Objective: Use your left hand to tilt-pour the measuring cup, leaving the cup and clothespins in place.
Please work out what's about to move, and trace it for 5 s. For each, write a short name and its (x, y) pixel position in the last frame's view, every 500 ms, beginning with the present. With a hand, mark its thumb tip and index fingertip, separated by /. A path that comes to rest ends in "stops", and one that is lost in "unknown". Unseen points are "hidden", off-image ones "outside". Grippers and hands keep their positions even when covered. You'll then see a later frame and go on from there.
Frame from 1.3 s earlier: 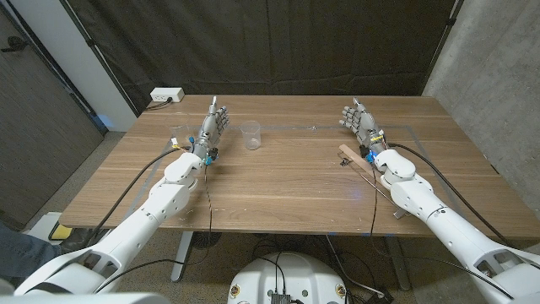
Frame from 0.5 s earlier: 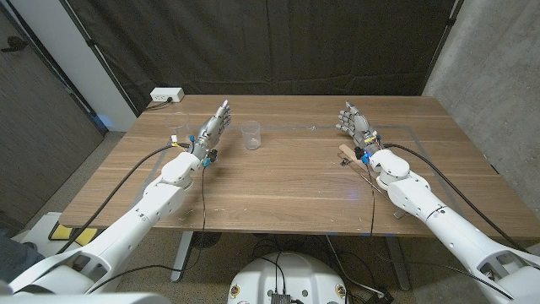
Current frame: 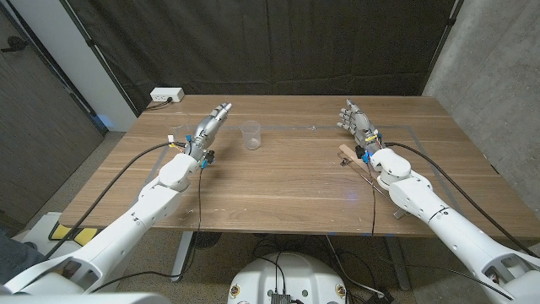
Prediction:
left robot hand: (231, 104)/(226, 104) (236, 113)/(227, 107) (240, 121)/(227, 111) (245, 130)/(229, 115) (252, 137)/(236, 120) (255, 142)/(240, 124) (256, 144)/(243, 126) (256, 141)/(246, 125) (258, 139)/(249, 123) (257, 137)/(251, 121) (251, 133)/(245, 118)

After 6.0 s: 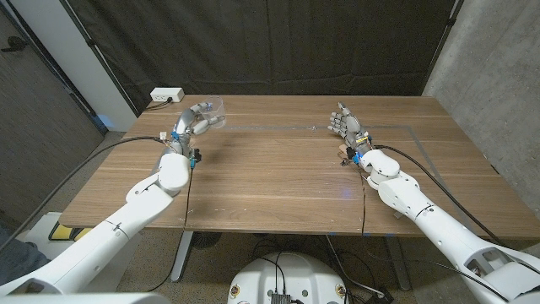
clear plastic measuring cup: (214, 112) (196, 105) (181, 100) (162, 99) (144, 101) (139, 100) (140, 96) (140, 92) stops
left robot hand: (223, 118)/(210, 105) (204, 112)/(191, 98) (191, 106)/(176, 92) (173, 107)/(157, 92) (154, 110)/(138, 94) (149, 109)/(131, 91) (150, 106)/(131, 87) (151, 103)/(132, 83) (151, 100)/(133, 79) stops
right robot hand: (339, 103)/(332, 113) (337, 103)/(329, 113) (334, 103)/(327, 114) (330, 103)/(322, 114) (324, 104)/(318, 115) (323, 100)/(316, 112) (324, 91)/(316, 102) (327, 82)/(317, 92) (335, 75)/(325, 85) (338, 75)/(328, 86) (340, 76)/(331, 88)

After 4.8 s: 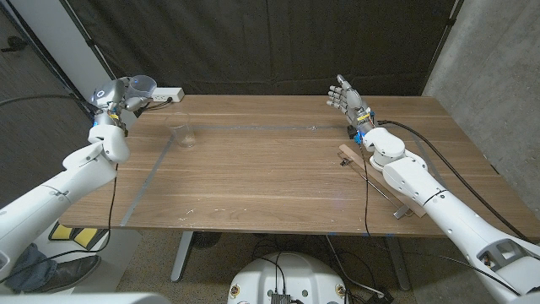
clear plastic measuring cup: (140, 90) (145, 90) (150, 93) (153, 94) (156, 95) (158, 97) (161, 98) (163, 99) (167, 100) (171, 101) (172, 101)
left robot hand: (149, 101)/(134, 80) (151, 101)/(142, 81) (154, 103)/(147, 84) (155, 104)/(150, 84) (156, 105)/(154, 85) (157, 107)/(157, 86) (158, 107)/(160, 87) (159, 108)/(162, 87) (163, 109)/(167, 88) (166, 110)/(172, 90) (167, 110)/(173, 90)
right robot hand: (339, 75)/(330, 87) (342, 77)/(332, 89) (343, 78)/(333, 90) (343, 79)/(334, 91) (344, 80)/(334, 92) (344, 80)/(335, 92) (345, 81)/(335, 93) (345, 82)/(336, 95) stops

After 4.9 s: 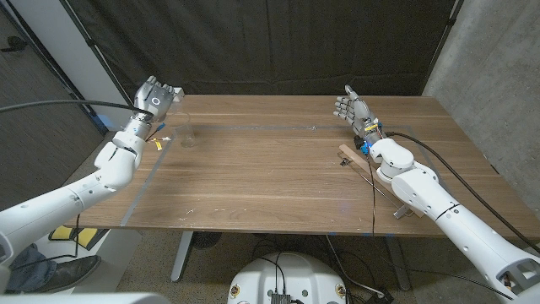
clear plastic measuring cup: (173, 101) (167, 99) (165, 95) (179, 95) (193, 95) (209, 95) (232, 103) (248, 113) (257, 122) (265, 129) (268, 134)
left robot hand: (168, 111)/(175, 90) (163, 108)/(166, 86) (171, 102)/(165, 85) (184, 101)/(178, 85) (197, 100)/(192, 85) (212, 101)/(208, 86) (233, 109)/(229, 94) (249, 119)/(246, 105) (260, 127)/(256, 114) (266, 133)/(263, 120) (269, 138)/(266, 125)
right robot hand: (347, 85)/(337, 97) (347, 85)/(337, 97) (347, 86)/(337, 98) (347, 87)/(337, 98) (348, 87)/(337, 99) (348, 89)/(337, 100) (351, 89)/(340, 99) (355, 87)/(343, 97) (358, 86)/(345, 96) (360, 87)/(347, 97) (361, 89)/(348, 98)

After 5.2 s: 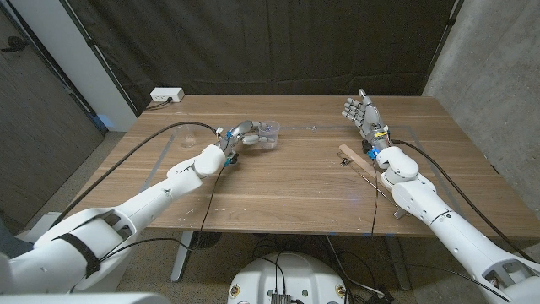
left robot hand: (269, 140)/(267, 126) (268, 141)/(265, 127) (266, 141)/(263, 127) (264, 140)/(261, 127) (263, 141)/(259, 127) (262, 143)/(257, 126) (256, 142)/(253, 124) (247, 132)/(238, 115) (232, 117)/(222, 105) (224, 105)/(218, 102) (219, 99)/(217, 105)
right robot hand: (361, 89)/(348, 99) (361, 90)/(347, 100) (360, 90)/(347, 101) (359, 90)/(346, 101) (358, 90)/(345, 101) (357, 91)/(344, 101) (356, 92)/(343, 101) (355, 92)/(342, 102) (354, 91)/(341, 101) (351, 88)/(339, 97) (348, 87)/(336, 95)

